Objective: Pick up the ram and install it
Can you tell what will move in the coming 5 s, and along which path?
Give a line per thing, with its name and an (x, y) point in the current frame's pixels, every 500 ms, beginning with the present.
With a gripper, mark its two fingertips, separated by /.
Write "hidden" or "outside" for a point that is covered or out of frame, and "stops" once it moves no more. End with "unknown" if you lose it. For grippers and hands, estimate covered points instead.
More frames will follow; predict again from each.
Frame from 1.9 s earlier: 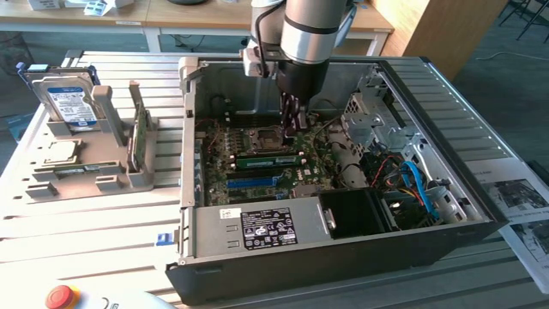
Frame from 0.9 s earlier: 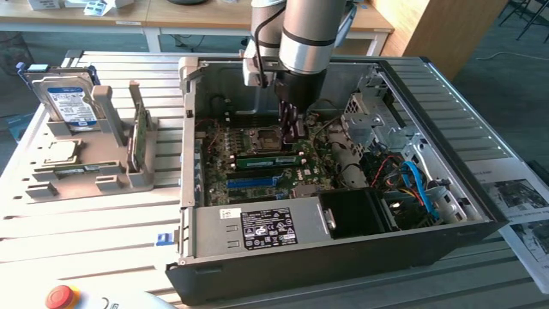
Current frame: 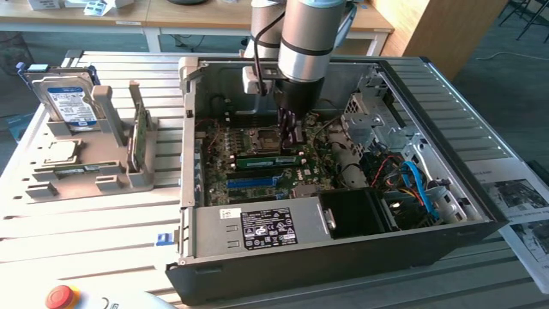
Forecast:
gripper: (285, 152)/(285, 153) (285, 153)/(285, 153) (287, 153)/(287, 153) (291, 154)/(291, 154) (297, 153)/(297, 154) (301, 154)/(301, 154) stops

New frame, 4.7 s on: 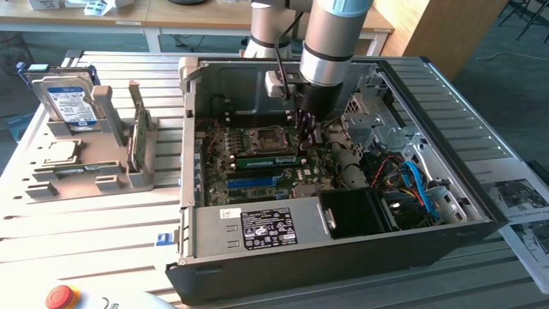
gripper: (302, 153)/(302, 153) (301, 153)/(302, 153) (301, 154)/(301, 154) (301, 154)/(301, 154) (301, 154)/(301, 155) (301, 155)/(301, 155) (301, 153)/(301, 153) (302, 151)/(302, 151) (302, 150)/(302, 150) (297, 150)/(297, 150) (291, 150)/(291, 150)

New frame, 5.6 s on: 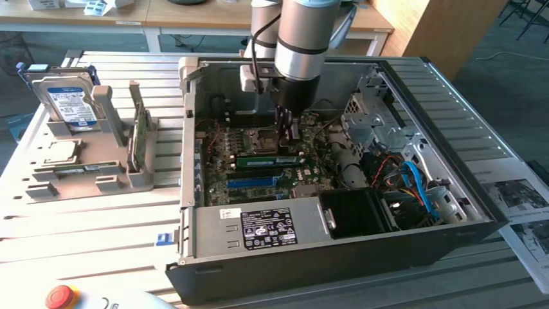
gripper: (282, 150)/(282, 150) (276, 150)/(276, 150) (270, 150)/(270, 150) (265, 150)/(265, 150) (265, 150)/(265, 151) (265, 152)/(265, 152) stops

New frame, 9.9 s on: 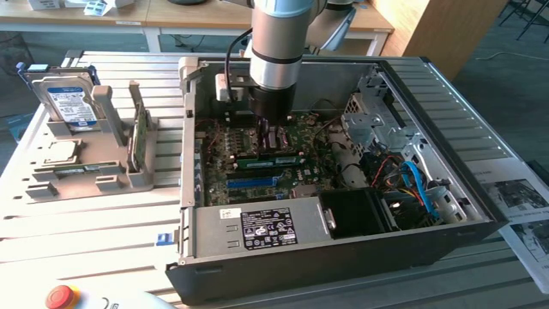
gripper: (263, 158)/(263, 158) (263, 158)/(263, 158) (263, 155)/(263, 156) (263, 152)/(263, 152) (263, 149)/(263, 149) (263, 144)/(263, 144) (263, 139)/(263, 139) (263, 133)/(263, 133) (263, 128)/(263, 128) (262, 122)/(262, 123) (262, 119)/(262, 119)

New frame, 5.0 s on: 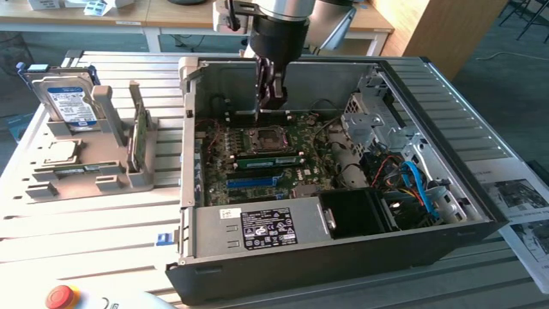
gripper: (262, 119)/(262, 119) (262, 119)/(262, 119) (262, 119)/(262, 119) (263, 119)/(263, 119) (265, 119)/(265, 119) (271, 119)/(271, 119) (274, 119)/(274, 119) stops

